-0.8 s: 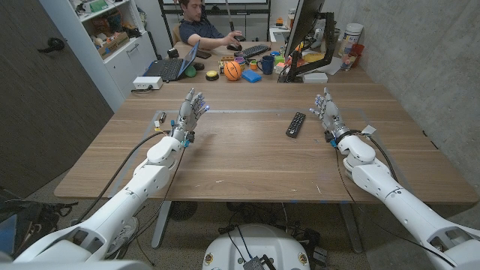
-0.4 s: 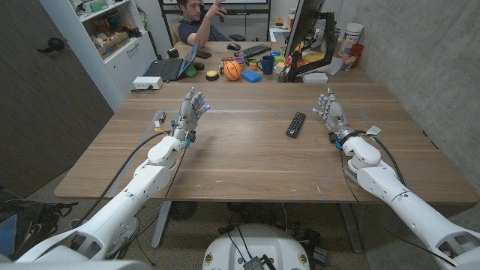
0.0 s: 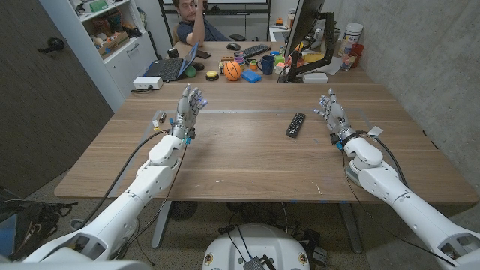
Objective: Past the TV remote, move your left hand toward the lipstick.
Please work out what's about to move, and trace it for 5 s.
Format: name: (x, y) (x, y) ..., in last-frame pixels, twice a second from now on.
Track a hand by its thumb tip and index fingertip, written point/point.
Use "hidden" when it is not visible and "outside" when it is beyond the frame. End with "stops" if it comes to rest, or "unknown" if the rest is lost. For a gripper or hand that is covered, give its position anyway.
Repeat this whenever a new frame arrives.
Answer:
left robot hand: (188, 84)/(197, 88) (179, 76)/(178, 71) (165, 61)/(161, 52) (153, 45)/(145, 31) (168, 35)/(154, 14) (173, 42)/(158, 16) (178, 50)/(164, 21) (188, 65)/(180, 37) (188, 71)/(181, 43) (186, 74)/(179, 48) (183, 76)/(176, 52)
human hand on the right: outside (159, 14)/(155, 16) (160, 10)/(155, 13) (160, 8)/(155, 11) (160, 8)/(155, 11) (160, 8)/(155, 12) (161, 8)/(155, 12) (161, 10)/(155, 13) (159, 10)/(153, 12) (158, 10)/(149, 10) (156, 11)/(146, 9)

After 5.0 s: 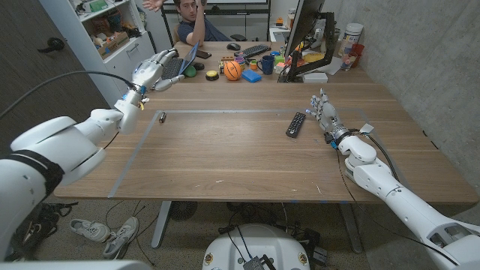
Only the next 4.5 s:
left robot hand: (183, 76)/(176, 52) (181, 83)/(173, 62) (180, 90)/(171, 72) (178, 96)/(169, 80) (176, 101)/(168, 86) (173, 106)/(166, 91) (169, 109)/(165, 95) (165, 113)/(163, 100) stops
human hand on the right: (156, 11)/(146, 9) (157, 11)/(147, 9) (157, 11)/(148, 8) (158, 11)/(149, 8) (159, 11)/(150, 9) (159, 10)/(151, 9) (159, 10)/(151, 9) (160, 10)/(151, 8) (188, 22)/(183, 23) (224, 38)/(223, 41)

